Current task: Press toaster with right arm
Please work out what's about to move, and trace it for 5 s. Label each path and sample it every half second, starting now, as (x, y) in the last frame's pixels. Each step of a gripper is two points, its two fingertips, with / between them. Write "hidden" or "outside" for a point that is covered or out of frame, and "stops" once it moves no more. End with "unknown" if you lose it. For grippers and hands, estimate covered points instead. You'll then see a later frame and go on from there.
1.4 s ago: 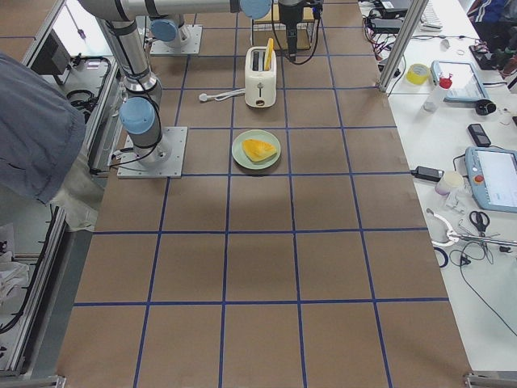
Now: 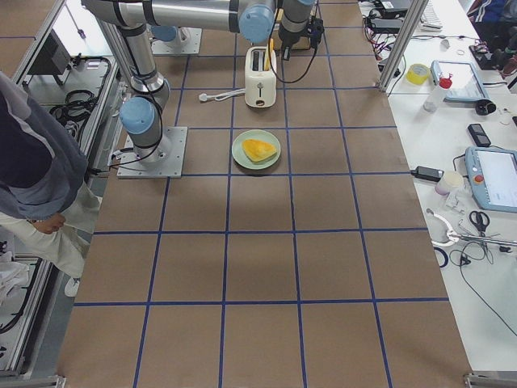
robot gripper: (286, 61)/(284, 59) (275, 71)/(273, 70) (263, 82)/(262, 82) (263, 83)/(261, 83) (262, 84)/(260, 84) (262, 86)/(260, 86) (262, 89)/(260, 89) (262, 92)/(260, 92) (261, 94)/(259, 94) (265, 97)/(263, 96) (271, 99)/(267, 99)

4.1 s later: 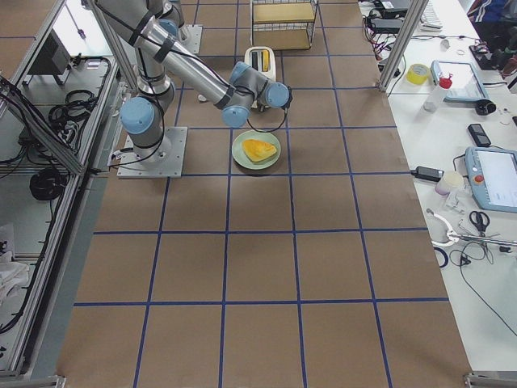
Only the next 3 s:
robot gripper: (261, 95)/(259, 95) (267, 97)/(264, 97) (272, 95)/(269, 94) (277, 80)/(275, 79) (282, 65)/(280, 64) (287, 58)/(286, 56) (292, 60)/(292, 58)

